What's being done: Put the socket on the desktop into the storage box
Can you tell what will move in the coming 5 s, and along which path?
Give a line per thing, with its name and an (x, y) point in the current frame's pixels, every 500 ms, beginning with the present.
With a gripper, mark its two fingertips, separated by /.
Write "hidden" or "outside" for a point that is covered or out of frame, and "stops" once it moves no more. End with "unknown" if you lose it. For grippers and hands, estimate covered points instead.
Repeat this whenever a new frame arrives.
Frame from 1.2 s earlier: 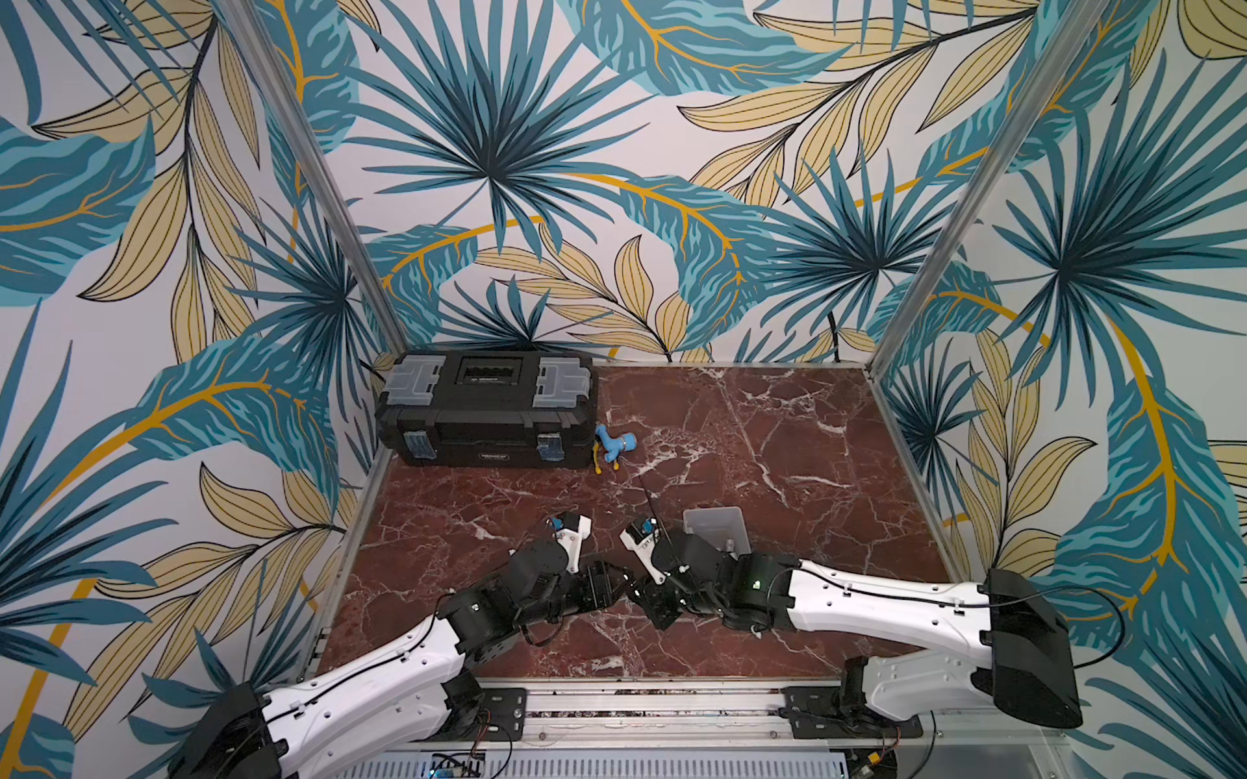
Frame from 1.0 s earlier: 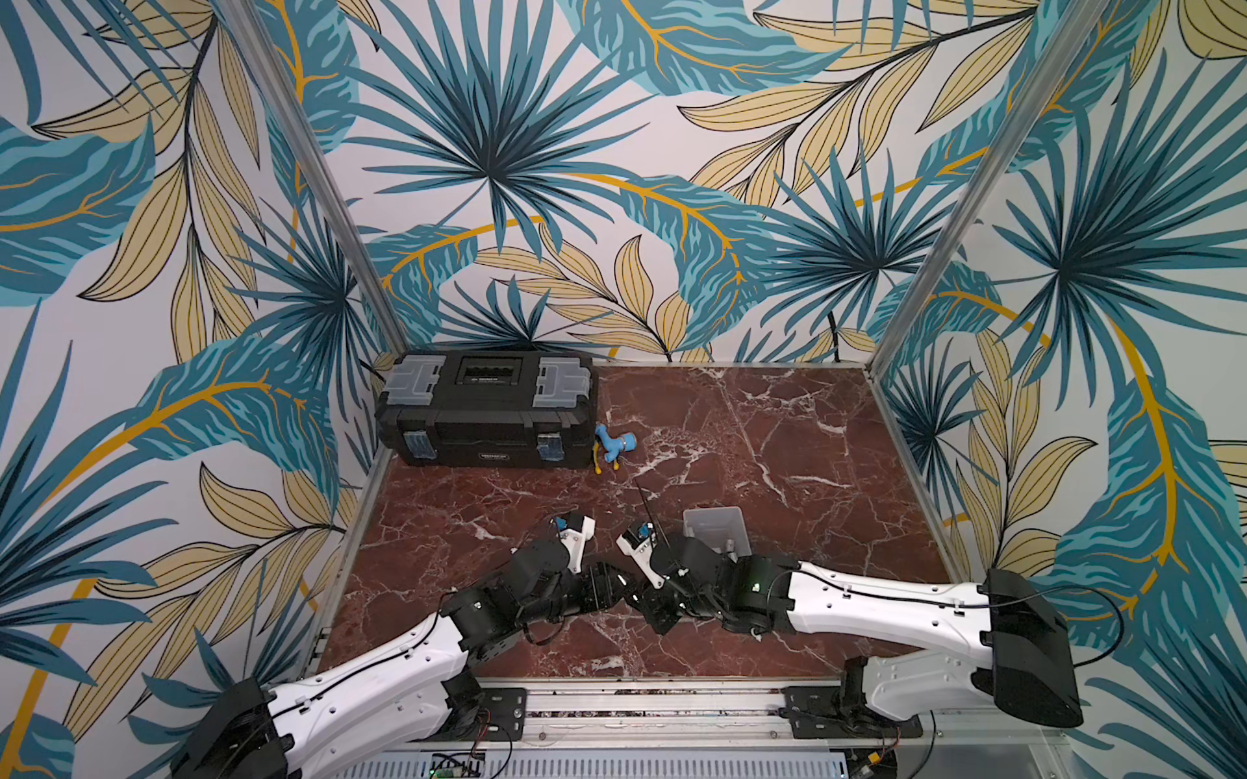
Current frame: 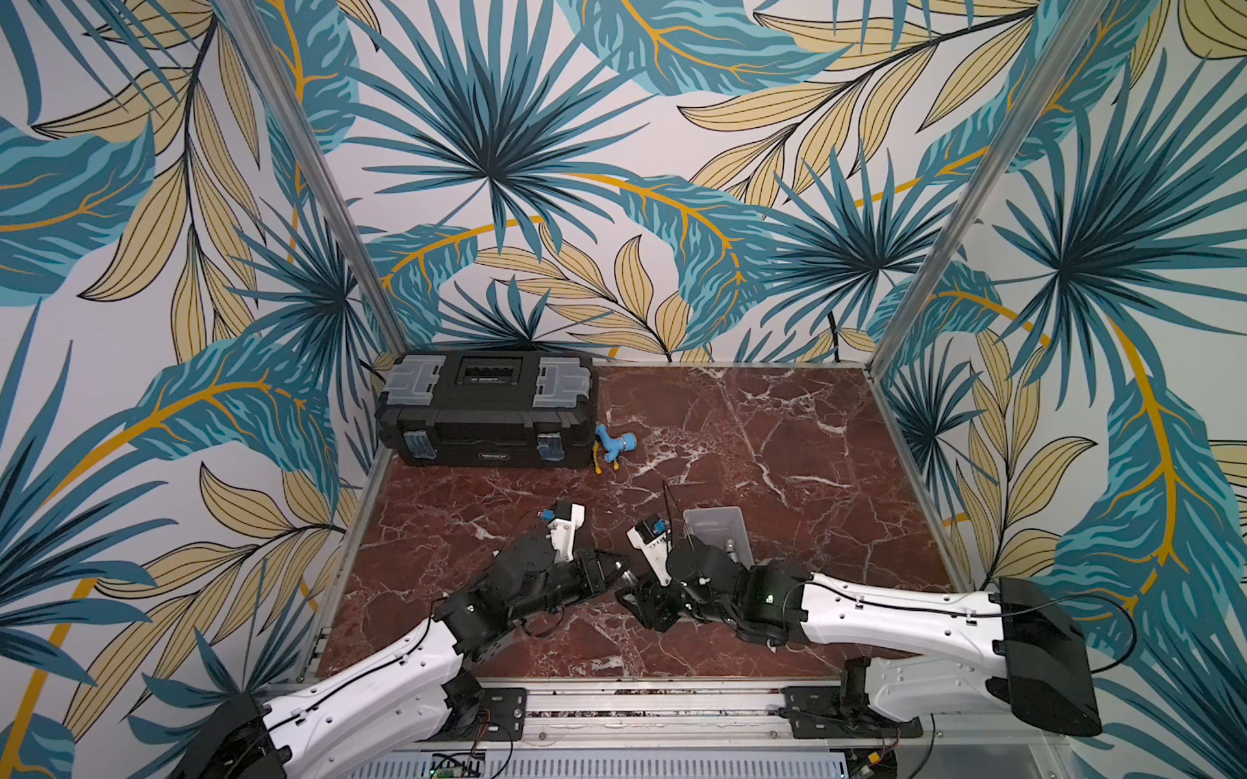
robot's left gripper: (625, 564)/(629, 562) (624, 566)/(627, 563) (623, 565)/(627, 563) (611, 572)/(625, 562) (584, 575)/(610, 569) (599, 560)/(623, 557) (599, 560)/(623, 557) (607, 560)/(630, 558) (613, 556)/(637, 553) stops
robot's right gripper: (618, 597)/(638, 581) (620, 583)/(629, 576) (621, 589)/(631, 582) (638, 579)/(645, 575) (711, 557)/(719, 556) (719, 553)/(728, 552) stops

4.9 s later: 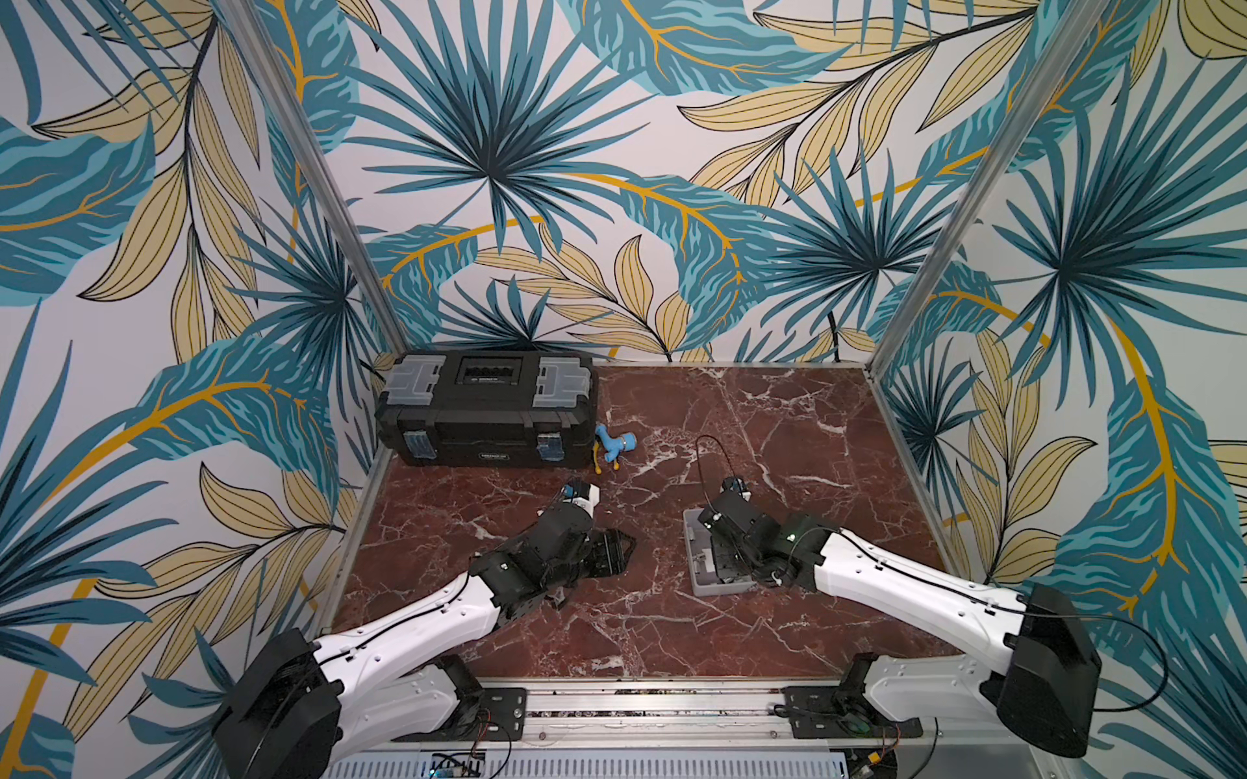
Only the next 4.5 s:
robot's left gripper: (609, 547)/(633, 544) (608, 552)/(633, 549) (608, 553)/(633, 549) (611, 523)/(640, 523) (519, 446)/(574, 434) (441, 454)/(490, 437) (434, 460)/(484, 445) (457, 478)/(506, 473) (467, 471)/(516, 469) (468, 471)/(516, 470)
robot's right gripper: (726, 549)/(735, 547) (722, 549)/(730, 548) (707, 545)/(731, 541) (739, 507)/(781, 503) (789, 497)/(848, 504) (857, 481)/(904, 513) (803, 468)/(850, 479) stops

